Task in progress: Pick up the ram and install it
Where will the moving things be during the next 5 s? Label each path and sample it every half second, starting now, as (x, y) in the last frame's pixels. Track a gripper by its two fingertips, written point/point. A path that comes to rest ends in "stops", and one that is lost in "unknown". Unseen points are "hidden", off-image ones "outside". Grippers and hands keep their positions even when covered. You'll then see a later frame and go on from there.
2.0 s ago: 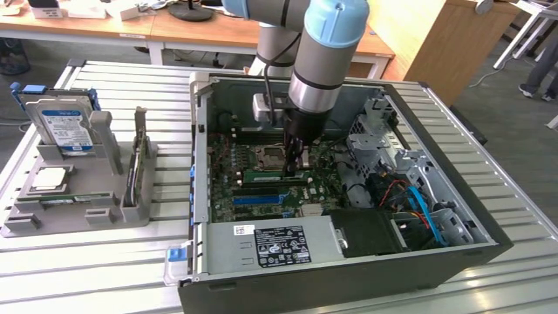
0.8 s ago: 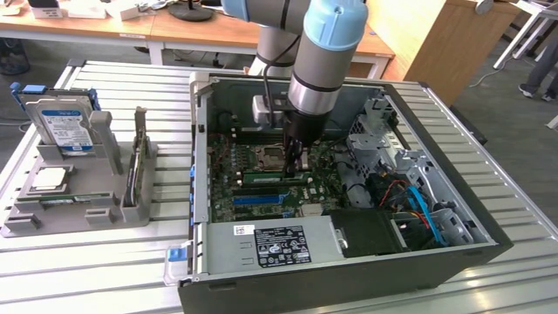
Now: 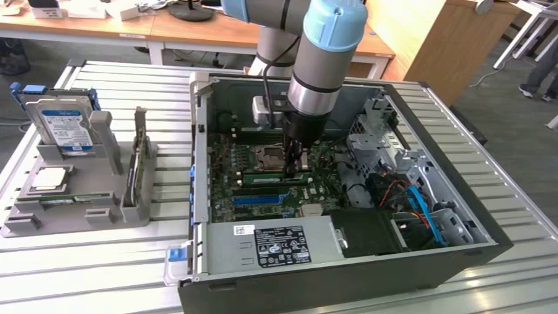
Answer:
black robot gripper: (289, 178)/(289, 174) (290, 178)/(290, 173) (290, 177)/(290, 171) (290, 177)/(290, 170) (290, 176)/(290, 168) (291, 173)/(291, 165) (292, 170)/(291, 161) (293, 167)/(292, 158) stops

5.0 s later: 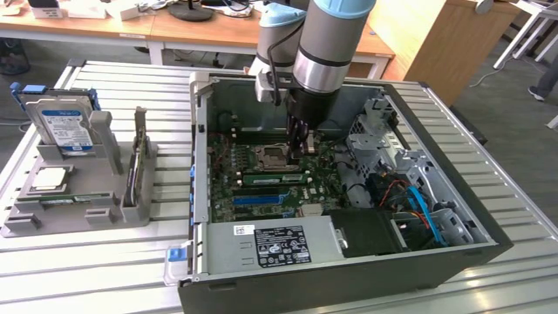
black robot gripper: (293, 164)/(292, 160) (293, 163)/(293, 160) (293, 163)/(293, 160) (296, 161)/(296, 159) (301, 160)/(301, 158) (307, 160)/(307, 157) (309, 160)/(309, 157) stops

